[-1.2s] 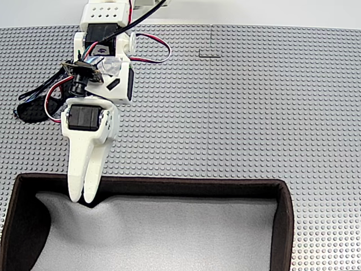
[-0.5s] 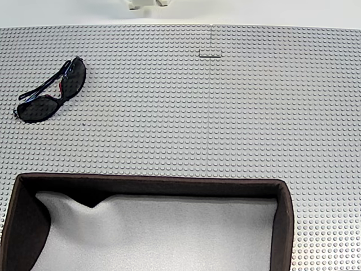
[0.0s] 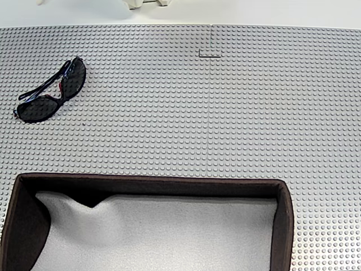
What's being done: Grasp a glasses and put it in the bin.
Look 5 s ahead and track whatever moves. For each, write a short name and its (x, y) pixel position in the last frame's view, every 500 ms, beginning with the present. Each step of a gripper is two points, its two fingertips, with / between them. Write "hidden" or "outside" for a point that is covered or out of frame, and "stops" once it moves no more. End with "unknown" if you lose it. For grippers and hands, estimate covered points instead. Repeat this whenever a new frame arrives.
black sunglasses: (54, 93) (54, 93) (57, 93) (61, 94) (63, 93) (61, 90) (58, 61) (60, 60) (67, 104) (72, 139) (83, 167)
white robot gripper: (39, 4)/(52, 0) (54, 47)/(67, 32) (63, 66)/(72, 54) (72, 86)/(77, 75) (74, 95)/(77, 88) (67, 91)/(71, 85) (73, 48)/(80, 50) (82, 38)/(91, 43) (85, 87)/(93, 87) (84, 128)/(92, 127) (96, 155)/(103, 153)

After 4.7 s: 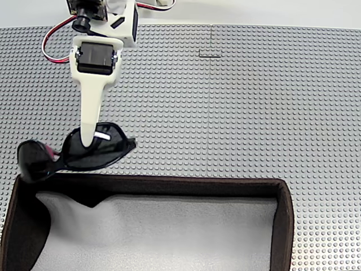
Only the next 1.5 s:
black sunglasses: (75, 153) (88, 176) (98, 212) (112, 203)
white robot gripper: (86, 146)/(94, 145) (103, 161)/(109, 158) (100, 190)/(105, 186) (120, 169)/(123, 157)

